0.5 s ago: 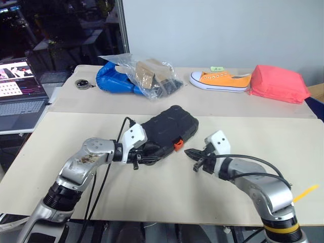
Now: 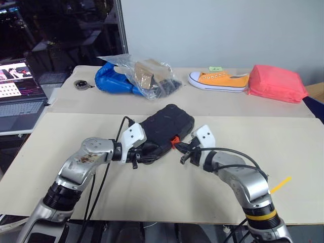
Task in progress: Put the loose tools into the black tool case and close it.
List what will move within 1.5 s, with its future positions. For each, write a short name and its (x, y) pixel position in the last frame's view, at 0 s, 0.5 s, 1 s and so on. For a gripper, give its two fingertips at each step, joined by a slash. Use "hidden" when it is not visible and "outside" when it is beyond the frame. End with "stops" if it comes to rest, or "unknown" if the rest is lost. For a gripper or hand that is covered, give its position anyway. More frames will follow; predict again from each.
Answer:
left gripper: (158, 146)/(158, 157) (158, 147)/(160, 157) (155, 145)/(159, 156) (145, 136)/(155, 151)
right gripper: (175, 143)/(174, 145) (176, 137)/(174, 138) (179, 138)/(176, 141) (201, 143)/(191, 154)

